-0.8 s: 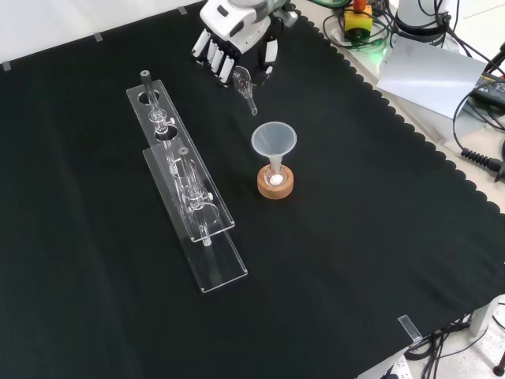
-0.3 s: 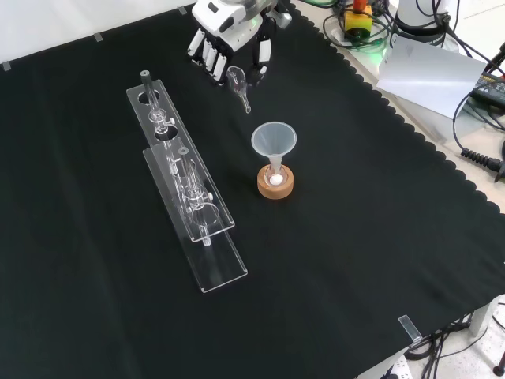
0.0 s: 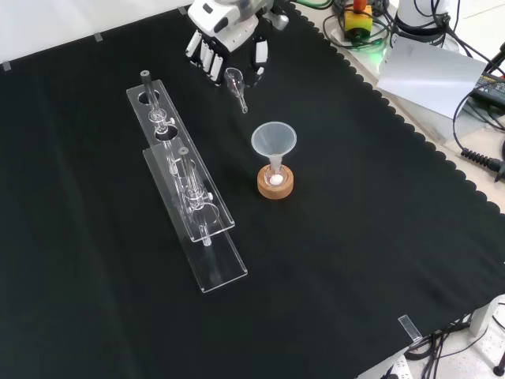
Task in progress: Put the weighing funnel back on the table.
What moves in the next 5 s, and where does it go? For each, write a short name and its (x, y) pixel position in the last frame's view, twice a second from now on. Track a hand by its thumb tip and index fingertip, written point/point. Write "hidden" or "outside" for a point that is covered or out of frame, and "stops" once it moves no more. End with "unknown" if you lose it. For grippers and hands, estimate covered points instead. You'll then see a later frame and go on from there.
glass weighing funnel: (236, 88) (228, 91) (224, 109) (225, 119) (226, 126) (227, 137) (227, 143) (226, 147) (229, 148) stops
white five-fingered robot hand: (249, 82)/(219, 83) (241, 86)/(211, 86) (238, 104)/(208, 105) (239, 114)/(209, 115) (238, 122)/(210, 122) (240, 131)/(211, 133) (239, 137)/(211, 140) (238, 141)/(211, 144) (241, 143)/(214, 146) stops

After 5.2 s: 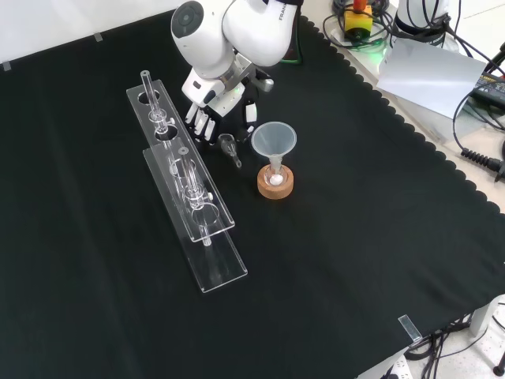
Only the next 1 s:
white five-fingered robot hand: (242, 138)/(213, 142) (246, 136)/(201, 144) (249, 125)/(197, 131)

